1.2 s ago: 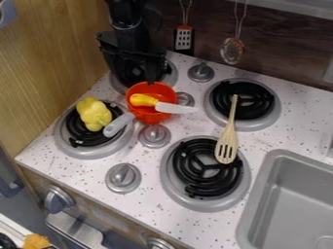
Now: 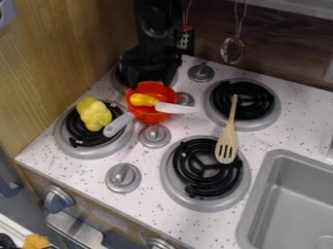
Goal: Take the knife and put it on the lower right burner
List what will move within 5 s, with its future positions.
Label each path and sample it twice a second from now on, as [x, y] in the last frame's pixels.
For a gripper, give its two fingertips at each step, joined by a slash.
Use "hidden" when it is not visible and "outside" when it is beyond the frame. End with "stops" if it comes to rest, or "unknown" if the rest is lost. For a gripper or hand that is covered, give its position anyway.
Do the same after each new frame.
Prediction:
toy knife with yellow handle: [163, 106] [163, 106] [163, 106] [163, 106] [161, 106] [159, 107] [163, 102] [169, 95] [176, 98] [187, 114] [197, 130]
black robot gripper: [133, 88]/[166, 85] [141, 98]/[168, 90] [146, 102]/[169, 91] [143, 106]/[163, 94] [144, 108]/[158, 98] [144, 110]/[153, 102] [150, 104]/[159, 97] [158, 97]/[167, 89] [165, 99]/[175, 91] [172, 115]/[182, 107] [179, 131]/[188, 123]

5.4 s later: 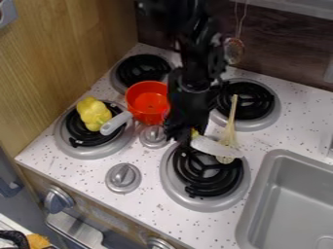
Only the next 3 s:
toy knife with yellow handle: [205, 143] [184, 146] [169, 152] [162, 158] stops
black robot gripper: [185, 145]/[193, 135] [166, 153]/[172, 143] [151, 161]/[155, 151] [146, 166]/[151, 154] [150, 162]/[160, 146] [154, 152]/[171, 133] [158, 115]/[187, 103]

